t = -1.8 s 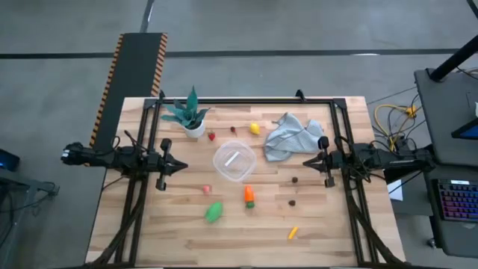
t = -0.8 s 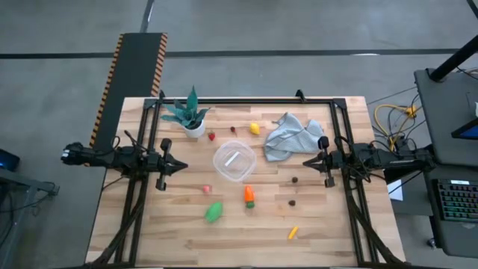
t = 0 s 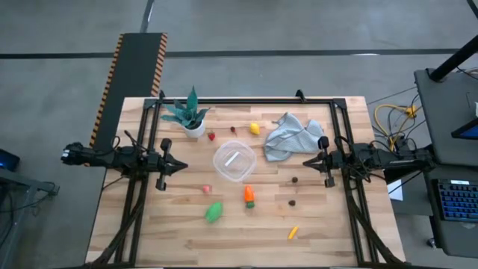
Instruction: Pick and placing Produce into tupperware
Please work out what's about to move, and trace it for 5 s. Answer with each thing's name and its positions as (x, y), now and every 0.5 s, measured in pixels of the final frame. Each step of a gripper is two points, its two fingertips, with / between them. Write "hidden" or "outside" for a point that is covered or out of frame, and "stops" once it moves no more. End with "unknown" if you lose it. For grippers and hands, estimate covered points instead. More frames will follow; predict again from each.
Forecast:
robot's right gripper: (303, 163)/(303, 163) (303, 164)/(303, 164) (303, 164)/(303, 164) (303, 163)/(303, 163) (303, 163)/(303, 163) (304, 165)/(302, 156) (303, 165)/(302, 153) (296, 175)/(295, 164) (295, 182)/(293, 171) stops

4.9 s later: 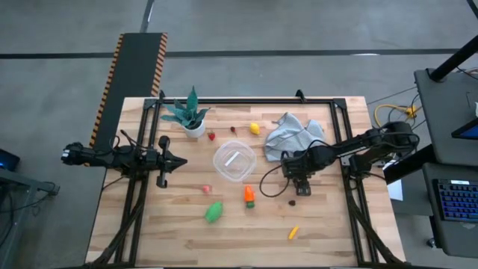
robot's right gripper: (296, 185)/(295, 175) (293, 185)/(293, 175) (294, 185)/(293, 175) (294, 181)/(294, 177) (290, 182)/(289, 178) (264, 175)/(263, 171) (246, 159)/(246, 155) (244, 161)/(243, 157) (246, 162)/(246, 157) (247, 162)/(246, 154) (269, 167)/(267, 158)

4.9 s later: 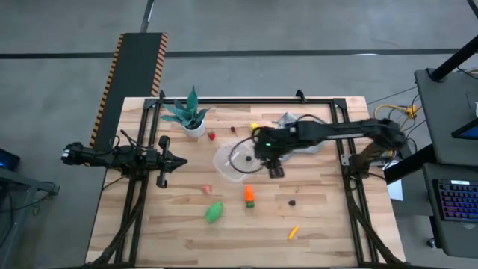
robot's right gripper: (262, 164)/(260, 156) (294, 182)/(291, 173) (298, 190)/(296, 178) (296, 195)/(295, 182) (295, 204)/(294, 192) (295, 209)/(294, 196) (291, 211)/(291, 199) (290, 209)/(290, 198) (291, 207)/(291, 199) (291, 204)/(291, 201) (276, 189)/(277, 185)

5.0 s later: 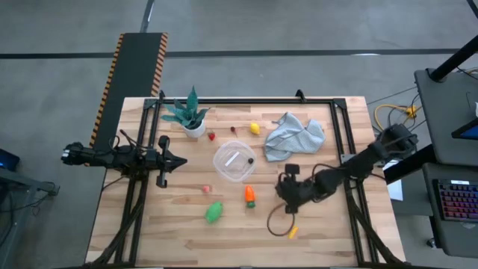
dark toy blackberry: hidden hidden hidden hidden (236, 161) (233, 155) (235, 151) stops
robot's right gripper: (276, 189)/(277, 185) (253, 168)/(253, 164) (245, 157)/(245, 154) (244, 158)/(243, 155) (244, 159)/(244, 153) (251, 163)/(251, 158) (272, 180)/(271, 176) (297, 212)/(291, 203) (298, 225)/(292, 214) (297, 236)/(291, 226) (295, 238)/(290, 228)

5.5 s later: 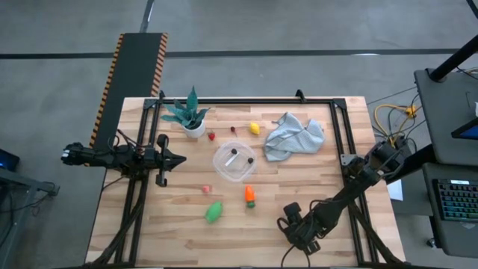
robot's right gripper: (294, 236)/(289, 226) (292, 233)/(290, 229) (289, 228)/(289, 228) (279, 212)/(279, 212) (259, 184)/(259, 183) (245, 160)/(245, 160) (242, 154)/(242, 154) (237, 157)/(237, 157) (238, 158)/(238, 157) (238, 160)/(237, 155) (239, 158)/(238, 152)

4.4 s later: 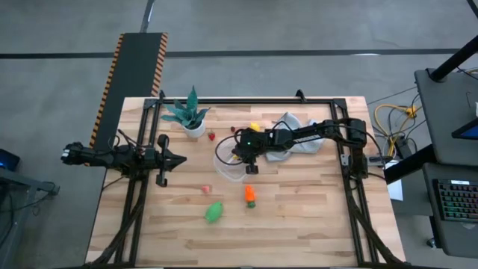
robot's right gripper: (238, 159)/(237, 156) (239, 160)/(238, 154) (242, 163)/(241, 156) (258, 148)/(258, 140) (257, 127)/(262, 112) (252, 125)/(259, 113) (248, 127)/(255, 117) (249, 131)/(257, 121) stops

